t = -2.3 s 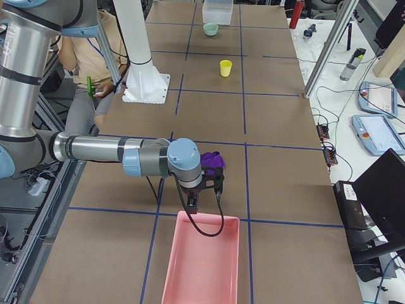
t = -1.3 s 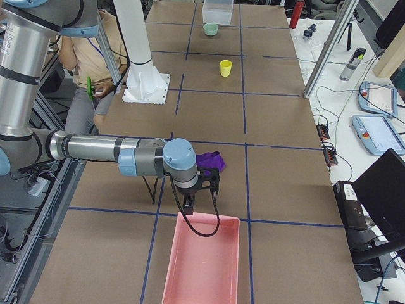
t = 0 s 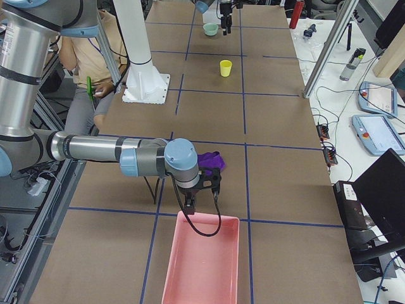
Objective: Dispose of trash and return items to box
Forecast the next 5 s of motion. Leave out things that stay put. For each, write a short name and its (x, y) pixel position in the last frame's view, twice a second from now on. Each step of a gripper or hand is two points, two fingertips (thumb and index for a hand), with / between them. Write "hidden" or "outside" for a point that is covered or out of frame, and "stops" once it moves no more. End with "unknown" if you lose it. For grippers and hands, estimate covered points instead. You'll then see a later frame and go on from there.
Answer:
yellow cup: (226, 68) (226, 68) (226, 68) (226, 68) (226, 68) (226, 59) (226, 38) (227, 16) (221, 6) (215, 5) (216, 4)
human hand on the left: outside outside outside outside outside outside outside outside outside (68, 124)/(64, 128) (70, 114)/(67, 117)
robot's left gripper: (229, 36)/(224, 37) (228, 50)/(225, 54) (227, 56)/(224, 61) (226, 62)/(223, 67) (226, 65)/(223, 70) (225, 63)/(225, 64) (229, 38)/(228, 38) (231, 13)/(231, 13) (221, 6)/(220, 6) (217, 0)/(217, 0) outside

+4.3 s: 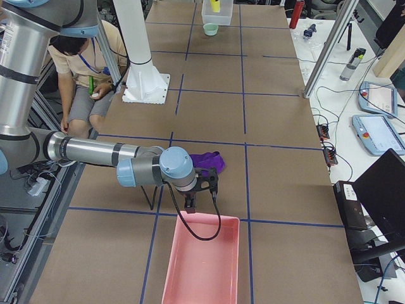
human hand on the left: (66, 129)/(63, 132) (69, 118)/(66, 122) (71, 108)/(68, 111) (70, 74)/(66, 77) outside outside outside outside outside outside outside
robot's left gripper: (216, 5)/(216, 5) outside (217, 1)/(217, 1) (219, 7)/(219, 8) (224, 9)/(222, 10) (230, 4)/(229, 5) (233, 10)/(232, 11) (233, 17)/(232, 19) stops
robot's right gripper: (193, 185)/(194, 207) (193, 185)/(193, 207) (193, 184)/(193, 207) (193, 184)/(193, 207) (194, 183)/(193, 206) (197, 172)/(195, 194) (208, 154)/(205, 173) (217, 144)/(216, 160) (214, 151)/(214, 166) (209, 159)/(209, 164) (209, 160)/(209, 160)

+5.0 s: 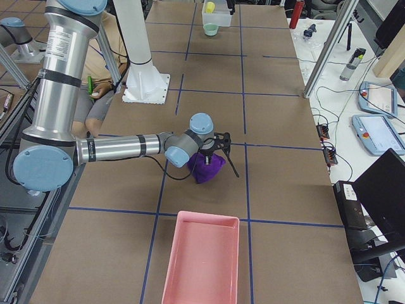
purple cloth: (206, 167) (213, 194) (219, 222) (208, 244) (197, 265) stops
human hand on the left: outside outside (71, 40)/(67, 39) (82, 62)/(80, 64) (93, 85)/(93, 89) (93, 84)/(94, 89) stops
human hand on the right: (94, 91)/(92, 97) (94, 90)/(93, 96) (94, 90)/(94, 96) (96, 87)/(96, 93) (99, 85)/(97, 90) stops
robot's left gripper: (233, 16)/(231, 18) (233, 16)/(231, 18) (233, 16)/(231, 18) (229, 17)/(227, 20) (222, 19)/(219, 23) (216, 28)/(213, 32) (214, 31)/(212, 35) (212, 33)/(210, 38) (210, 37)/(208, 39) (212, 34)/(212, 34) (224, 14)/(223, 14)
robot's right gripper: (209, 160)/(209, 160) (217, 164)/(216, 164) (215, 206)/(215, 207) (201, 237)/(200, 241) (199, 222)/(199, 246) (199, 218)/(199, 245) (199, 216)/(198, 242) (198, 214)/(198, 241) (199, 213)/(198, 239) (198, 213)/(198, 239) (195, 213)/(195, 240)

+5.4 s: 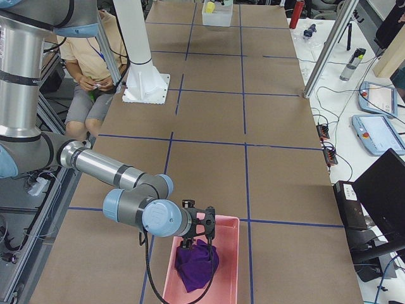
human hand on the left: (94, 82)/(96, 87) (93, 83)/(95, 88) (93, 84)/(95, 88) (90, 87)/(91, 91) (86, 90)/(86, 95) (84, 92)/(83, 98) outside outside outside outside outside
robot's left gripper: (223, 8)/(223, 8) (219, 13)/(219, 13) (222, 13)/(220, 16) (226, 12)/(224, 14) (229, 15)/(227, 17) (238, 2)/(233, 7) outside/(227, 4) (234, 0)/(228, 5) outside/(226, 4) stops
robot's right gripper: (194, 213)/(194, 239) (194, 213)/(193, 239) (194, 212)/(193, 238) (205, 198)/(205, 224) (212, 191)/(213, 215) (219, 167)/(220, 188) (218, 157)/(218, 178) (217, 152)/(219, 172) (218, 154)/(220, 174) (217, 160)/(219, 180) (216, 161)/(217, 181)

